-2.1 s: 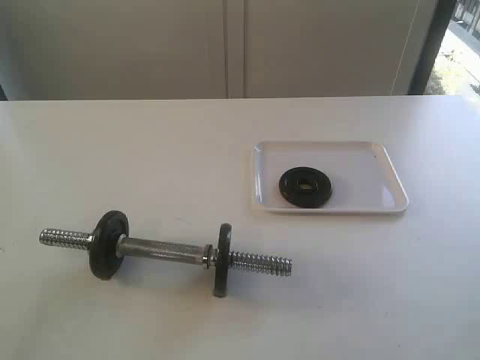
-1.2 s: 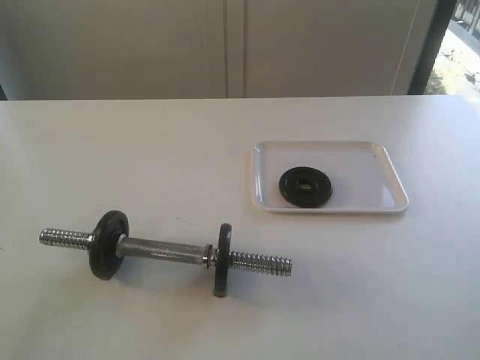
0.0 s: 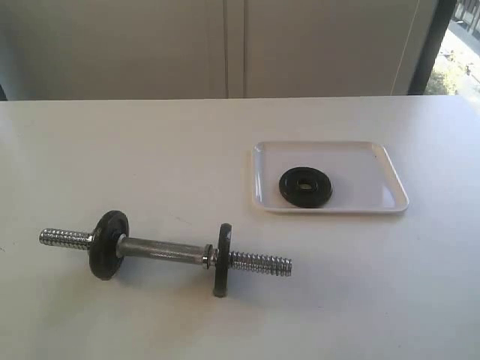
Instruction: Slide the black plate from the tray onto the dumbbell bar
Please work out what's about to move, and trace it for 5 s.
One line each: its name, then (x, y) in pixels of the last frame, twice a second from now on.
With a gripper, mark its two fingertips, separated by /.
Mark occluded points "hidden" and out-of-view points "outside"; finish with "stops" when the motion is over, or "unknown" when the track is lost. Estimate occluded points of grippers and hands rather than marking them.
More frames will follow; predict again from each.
robot's left gripper: outside outside outside (11, 220)/(13, 222) (145, 223)/(146, 226) (154, 197)/(147, 253) (165, 213)/(161, 271) (180, 222)/(174, 278) (177, 237)/(167, 289) (177, 237)/(168, 288) (179, 237)/(172, 288)

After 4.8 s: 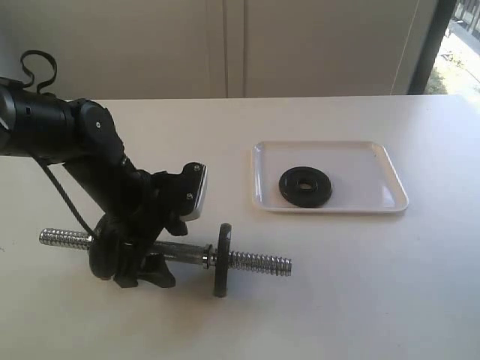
robot's left gripper: (178, 234)/(170, 286) (181, 240)/(177, 283) (181, 248)/(179, 270) stops

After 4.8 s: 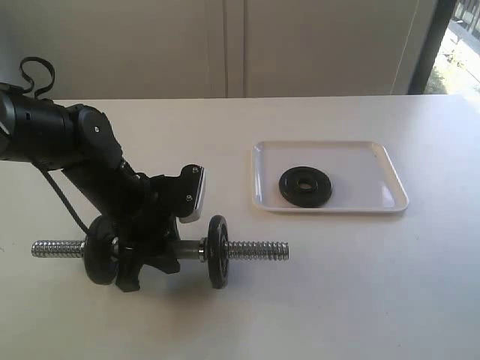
black weight plate: (305, 187) (305, 187) (305, 187) (305, 187) (305, 187) (306, 187) (307, 187) (307, 186) (307, 186) (314, 175) (331, 148)
robot's right gripper: outside (420, 127)/(421, 127) (334, 145)/(334, 145) (280, 157)/(332, 143) (280, 175)/(331, 164) (278, 196)/(329, 185) (279, 198)/(330, 186) (280, 202)/(329, 188) (281, 203)/(328, 190) (289, 188)/(335, 175) (299, 155)/(350, 148)

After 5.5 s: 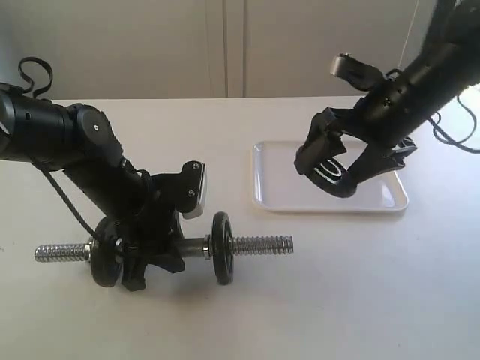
black weight plate: (331, 175) (332, 216) (316, 211) (301, 217) (297, 220) (293, 223) (285, 222) (275, 223) (265, 225) (251, 231) (250, 228)
robot's right gripper: (297, 170)/(343, 181) (305, 208)/(340, 229) (298, 196)/(325, 218) (279, 207)/(306, 229) (272, 213)/(299, 231) (270, 211)/(299, 236) (269, 205)/(296, 234) (250, 213)/(279, 238) (239, 217)/(271, 239) (223, 224)/(260, 242) (222, 223)/(260, 240)

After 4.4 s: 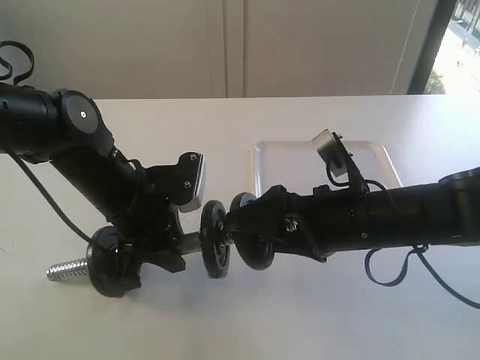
black weight plate: (251, 231) (250, 229) (245, 229) (233, 235) (233, 235) (230, 235) (226, 236) (225, 240) (226, 242) (227, 244) (230, 252)
chrome dumbbell bar with plates: (170, 247) (170, 246) (168, 246) (161, 248) (161, 248) (162, 248) (163, 248) (164, 249) (165, 250) (165, 252) (164, 256)
robot's left gripper: (182, 245)/(180, 268) (183, 245)/(181, 267) (181, 245)/(180, 267) (179, 246)/(177, 269) (179, 246)/(177, 269) (179, 246)/(177, 269) (180, 247)/(178, 270) (181, 247)/(179, 269) (181, 247)/(179, 269) (181, 247)/(179, 269) (184, 259)/(183, 280)
robot's right gripper: (225, 224)/(261, 243) (223, 224)/(260, 241) (215, 229)/(253, 245) (201, 230)/(243, 245) (200, 230)/(243, 245) (201, 238)/(244, 250) (210, 265)/(257, 268) (228, 300)/(279, 294) (222, 301)/(270, 292) (261, 301)/(310, 289) (313, 248)/(314, 248)

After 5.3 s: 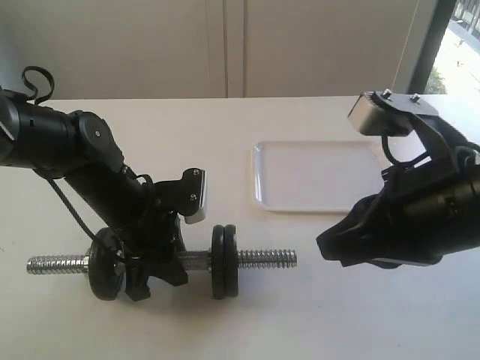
black weight plate: (231, 261) (229, 260) (233, 251) (237, 242) (239, 242) (245, 248) (266, 250) (294, 248) (321, 246) (344, 238) (367, 229)
chrome dumbbell bar with plates: (162, 262) (161, 260) (166, 250) (171, 240) (168, 239) (173, 243) (197, 244) (228, 242) (257, 240) (280, 232) (302, 224)
robot's left gripper: (184, 261)/(183, 282) (188, 237)/(188, 272) (177, 229)/(174, 265) (189, 232)/(188, 255) (187, 234)/(186, 256) (191, 243)/(189, 265) (213, 239)/(211, 261) (238, 228)/(236, 251) (267, 231)/(266, 254) (308, 223)/(308, 245) (326, 212)/(329, 233)
robot's right gripper: (320, 246)/(320, 246) (345, 254)/(345, 254) (356, 249)/(357, 249) (359, 250)/(359, 250) (359, 252)/(360, 251) (409, 237)/(410, 237) outside outside outside stops

